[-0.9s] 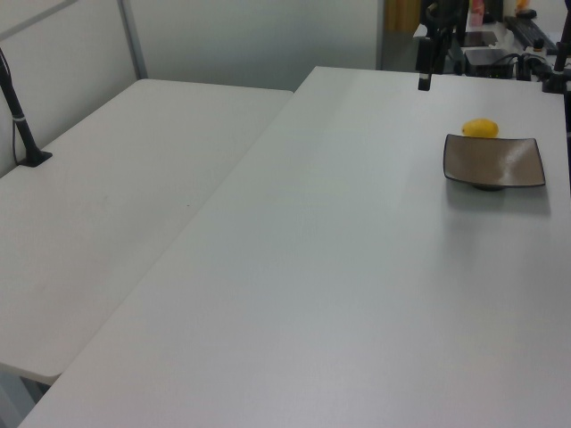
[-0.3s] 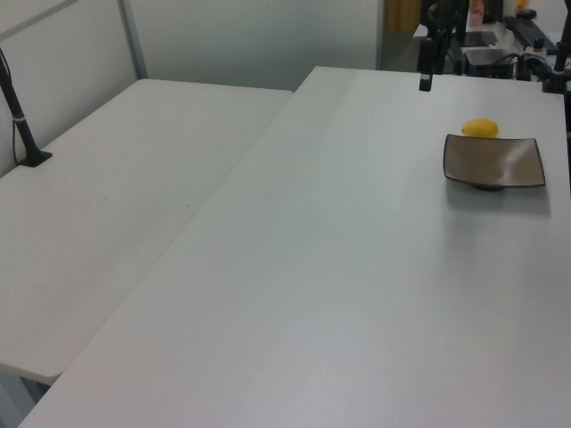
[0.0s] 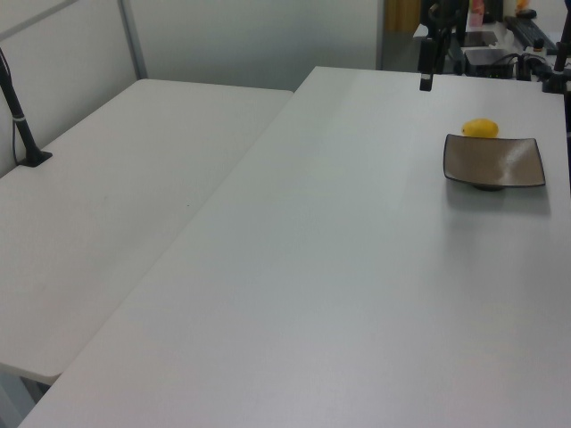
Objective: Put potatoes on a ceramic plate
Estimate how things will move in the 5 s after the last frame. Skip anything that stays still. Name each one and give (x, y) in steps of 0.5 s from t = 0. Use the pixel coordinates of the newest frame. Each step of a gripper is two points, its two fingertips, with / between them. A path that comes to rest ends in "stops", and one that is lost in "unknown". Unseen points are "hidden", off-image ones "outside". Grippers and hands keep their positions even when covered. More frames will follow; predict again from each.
yellow potato: (480, 130) (480, 130) (480, 130) (480, 130) (480, 130) (480, 130) (480, 130) (479, 130) (478, 126) (473, 120) (470, 112)
gripper: (437, 76)/(426, 92) (449, 53)/(445, 69) (473, 40)/(478, 57) (484, 49)/(496, 65) (480, 77)/(494, 94) (479, 96)/(492, 112) (478, 105)/(492, 122) (475, 119)/(488, 135) (476, 123)/(486, 135) (473, 112)/(478, 125) (474, 106)/(475, 116)

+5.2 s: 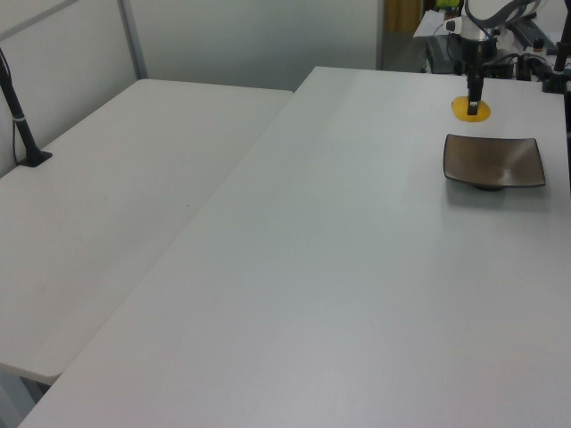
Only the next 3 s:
yellow potato: (471, 109) (466, 119) (497, 155) (508, 168) (497, 168) (495, 160) (494, 162)
gripper: (472, 105)/(472, 115) (467, 116)/(467, 125) (467, 112)/(468, 125) (469, 113)/(470, 125) (469, 95)/(463, 107) (448, 79)/(438, 92) (448, 70)/(441, 86)

